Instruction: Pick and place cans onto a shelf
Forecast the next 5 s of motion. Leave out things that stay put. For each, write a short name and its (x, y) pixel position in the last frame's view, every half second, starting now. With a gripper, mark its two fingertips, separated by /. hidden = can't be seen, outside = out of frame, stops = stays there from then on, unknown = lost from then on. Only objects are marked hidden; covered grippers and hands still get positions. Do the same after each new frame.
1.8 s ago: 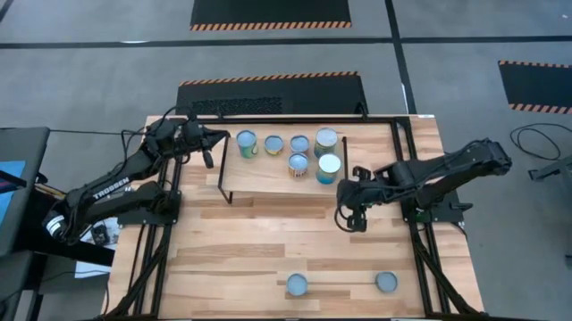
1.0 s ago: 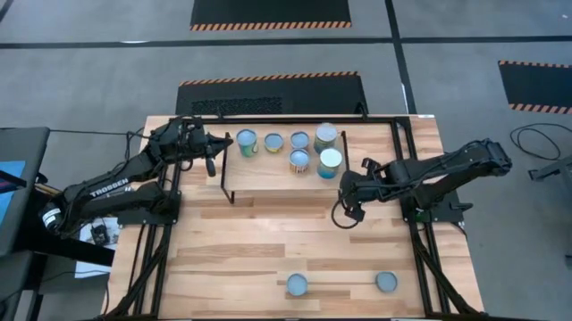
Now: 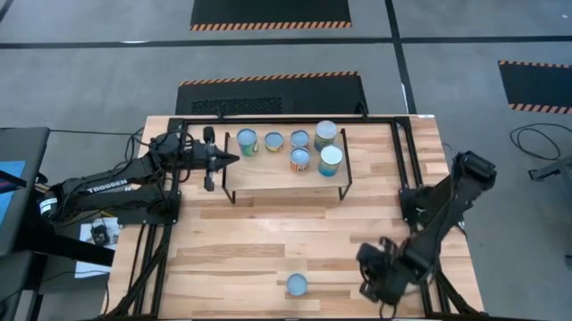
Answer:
robot's left gripper: (239, 157)/(239, 157) (239, 158)/(239, 158) (239, 159)/(239, 159) (239, 159)/(239, 159) (239, 160)/(239, 160) (232, 159)/(232, 159) (224, 158)/(224, 158) stops
robot's right gripper: (363, 271)/(364, 269) (380, 294)/(388, 286) (390, 278)/(398, 270) (388, 273)/(395, 266) (385, 266)/(385, 266) (348, 250)/(348, 249) (288, 193)/(287, 192) (277, 177)/(277, 176) (275, 172)/(275, 171) (276, 172)/(275, 170) (276, 170)/(275, 167)

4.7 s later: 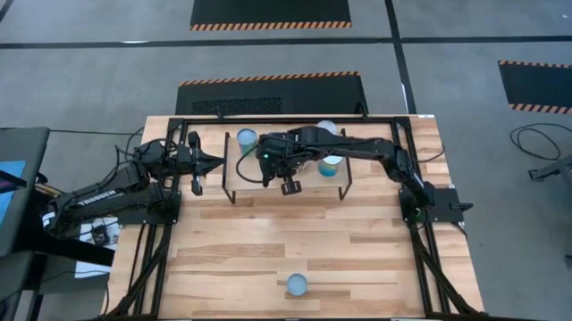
tall pale-labelled can: (297, 284) (297, 284) (297, 284) (297, 284) (297, 284) (297, 284) (297, 284) (297, 284) (297, 284) (297, 282) (294, 268)
robot's left gripper: (225, 160)/(225, 160) (225, 160)/(225, 160) (226, 160)/(226, 161) (226, 165)/(226, 165) (230, 181)/(230, 181) (252, 210)/(252, 210) (278, 251)/(278, 252) (288, 283)/(284, 288) (295, 290)/(291, 297) (296, 286)/(293, 292) (294, 284)/(294, 285)
robot's right gripper: (277, 171)/(277, 168) (276, 172)/(275, 168) (275, 173)/(273, 165) (296, 169)/(296, 168) (318, 189)/(318, 189) (342, 190)/(342, 190) (342, 188)/(342, 187) (338, 193)/(338, 193) (330, 203)/(330, 203) (330, 209)/(330, 208) (330, 208)/(330, 208)

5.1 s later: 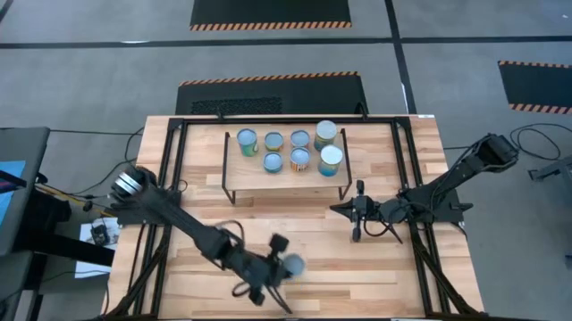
tall pale-labelled can: (293, 266) (255, 187) (246, 163) (247, 159) stops
robot's left gripper: (293, 279)/(293, 279) (259, 188)/(259, 189) (251, 166)/(251, 166) (255, 165)/(255, 166) (254, 161)/(255, 162) (254, 160)/(254, 161) (253, 159)/(255, 163) (251, 158)/(254, 164) (242, 164)/(245, 171) (246, 213)/(246, 220) (242, 210)/(242, 210)
robot's right gripper: (330, 208)/(330, 208) (331, 214)/(331, 213) (331, 213)/(331, 212) (331, 213)/(331, 212) (331, 213)/(331, 212) (331, 213)/(331, 213) (331, 213)/(331, 213) (332, 216)/(332, 215) (332, 216)/(332, 216) (345, 224)/(345, 223) (355, 212)/(355, 211)

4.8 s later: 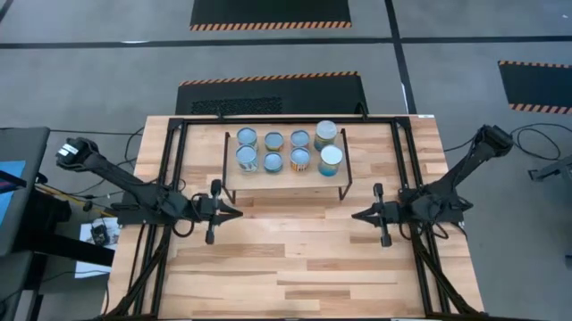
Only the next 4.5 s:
robot's left gripper: (244, 215)/(244, 215) (236, 192)/(236, 192) (225, 186)/(225, 186) (224, 189)/(224, 189) stops
robot's right gripper: (352, 217)/(352, 217) (360, 205)/(359, 204) (363, 190)/(363, 190) (362, 179)/(362, 178) stops

